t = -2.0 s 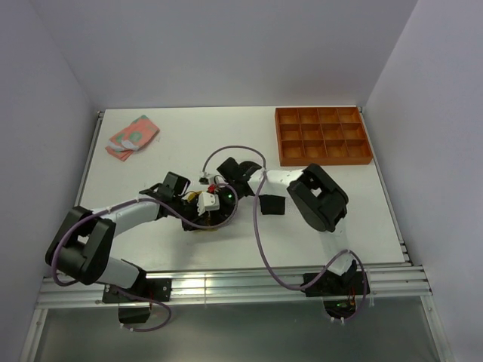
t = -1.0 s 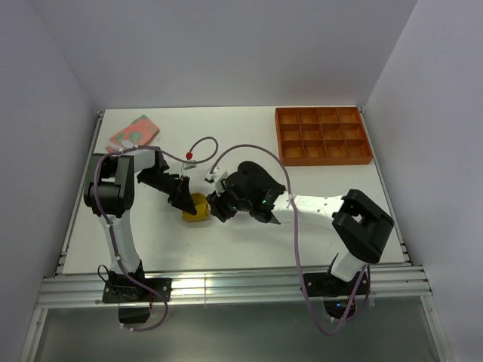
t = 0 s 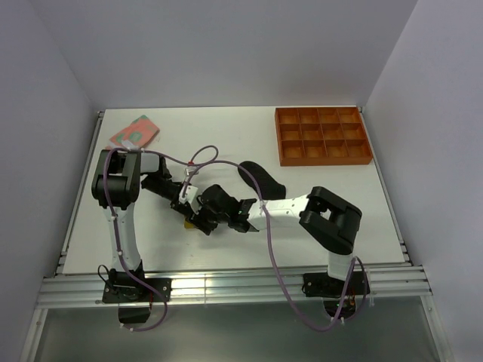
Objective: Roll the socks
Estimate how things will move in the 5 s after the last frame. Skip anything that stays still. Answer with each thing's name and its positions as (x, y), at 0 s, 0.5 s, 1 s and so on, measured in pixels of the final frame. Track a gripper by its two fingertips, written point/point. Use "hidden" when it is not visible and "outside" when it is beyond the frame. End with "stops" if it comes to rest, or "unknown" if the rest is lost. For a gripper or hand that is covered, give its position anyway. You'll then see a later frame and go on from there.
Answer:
robot's left gripper: (198, 218)/(199, 218) (199, 220)/(199, 220) (198, 220)/(198, 220) (194, 204)/(195, 204) (190, 199)/(190, 199) (188, 201)/(188, 201) (190, 201)/(190, 201) (182, 194)/(186, 196) (188, 203)/(191, 204) (191, 204)/(191, 204) (190, 198)/(190, 198)

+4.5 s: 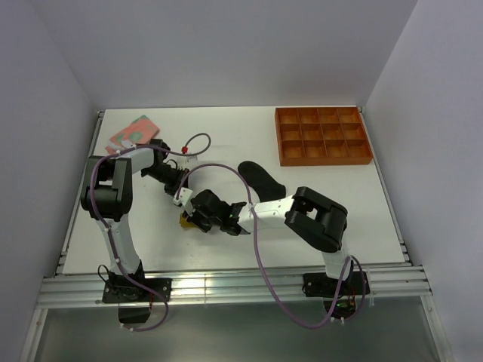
robot's left gripper: (191, 203)/(191, 203) (190, 198)/(190, 198) (190, 196)/(190, 196) (191, 193)/(191, 193) (191, 194)/(191, 194) (182, 177)/(187, 179) (165, 181)/(171, 186) (183, 197)/(187, 206) (187, 210)/(189, 219) (191, 211)/(193, 220) (193, 215)/(194, 218)

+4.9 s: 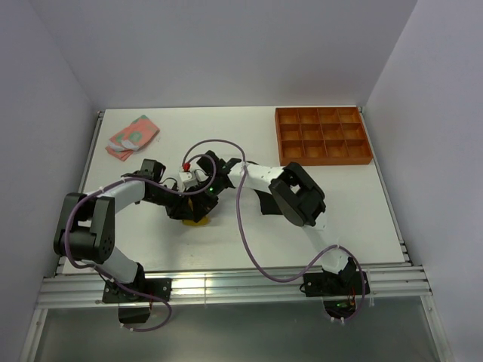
yellow sock: (195, 211) (198, 210) (203, 208) (207, 206) (209, 205) (210, 202) (207, 201) (209, 200) stops
robot's left gripper: (193, 215)/(194, 218) (196, 216)/(197, 218) (202, 212)/(202, 214) (205, 211)/(205, 214) (206, 209)/(206, 211) (206, 208)/(206, 210) (200, 207)/(201, 208) stops
robot's right gripper: (196, 222)/(198, 220) (199, 221)/(203, 217) (205, 216)/(212, 210) (207, 216)/(214, 210) (209, 213)/(218, 206) (208, 213)/(218, 206) (205, 213)/(216, 209) (223, 216)/(234, 212) (214, 195)/(224, 193) (215, 195)/(222, 194) (215, 194)/(215, 194)

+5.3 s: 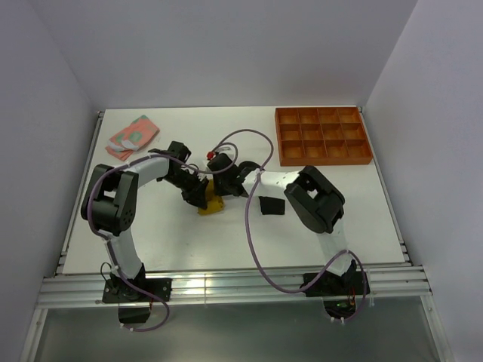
yellow sock: (211, 198) (214, 199) (213, 204) (205, 217) (196, 230) (195, 232) (196, 228) (198, 220) stops
robot's left gripper: (206, 207)/(207, 209) (211, 208)/(212, 209) (210, 212)/(211, 212) (202, 227)/(202, 227) (193, 236)/(194, 236) (192, 236)/(193, 236) (193, 235)/(194, 235) (197, 205)/(199, 206) (188, 186)/(191, 189) (183, 196)/(188, 206) (187, 213)/(190, 227)
robot's right gripper: (218, 190)/(218, 190) (221, 191)/(223, 190) (233, 201)/(245, 199) (219, 222)/(229, 214) (194, 236)/(200, 224) (195, 246)/(200, 233) (198, 240)/(199, 237) (200, 232)/(201, 229) (198, 230)/(199, 228) (199, 227)/(200, 227) (200, 225)/(201, 225)

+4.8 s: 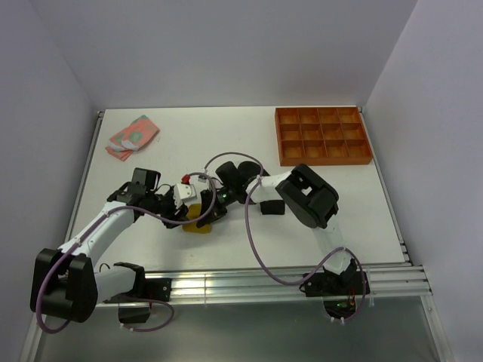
yellow sock: (197, 219) (200, 218) (203, 219) (206, 218) (209, 217) (211, 216) (204, 222) (199, 230) (197, 233) (194, 234) (193, 237)
robot's left gripper: (186, 209)/(189, 221) (191, 216)/(193, 231) (198, 217)/(199, 233) (202, 217)/(203, 231) (204, 219)/(205, 226) (206, 219)/(206, 224) (201, 226)/(201, 230) (197, 234)/(197, 236) (196, 237)/(196, 239) stops
robot's right gripper: (199, 226)/(201, 226) (204, 224)/(205, 224) (204, 223)/(206, 224) (207, 223)/(208, 223) (209, 221)/(210, 221) (214, 217)/(221, 216) (232, 213)/(240, 212) (213, 225)/(221, 218) (214, 233)/(222, 224) (199, 242)/(205, 231) (193, 245)/(199, 233)

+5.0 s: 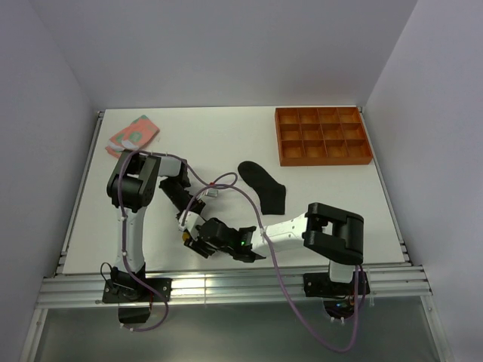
yellow sock: (192, 237) (191, 236) hidden hidden (191, 237) (190, 237) (190, 233) (193, 224) (193, 222) (191, 222) (188, 220)
robot's left gripper: (196, 239)/(197, 239) (195, 238)/(196, 238) (195, 238)/(195, 238) (195, 239)/(196, 239) (195, 241)/(196, 241) (194, 241)/(195, 241) (193, 241)/(194, 241) (195, 223)/(198, 223) (187, 200)/(191, 202) (176, 192)/(181, 198) (173, 202)/(176, 213)
robot's right gripper: (193, 244)/(199, 233) (193, 241)/(197, 232) (193, 243)/(199, 231) (199, 244)/(206, 232) (202, 246)/(208, 233) (199, 245)/(205, 232) (198, 241)/(199, 239) (201, 232)/(203, 229) (199, 231)/(201, 228) (197, 229)/(199, 226) (193, 227)/(195, 225)

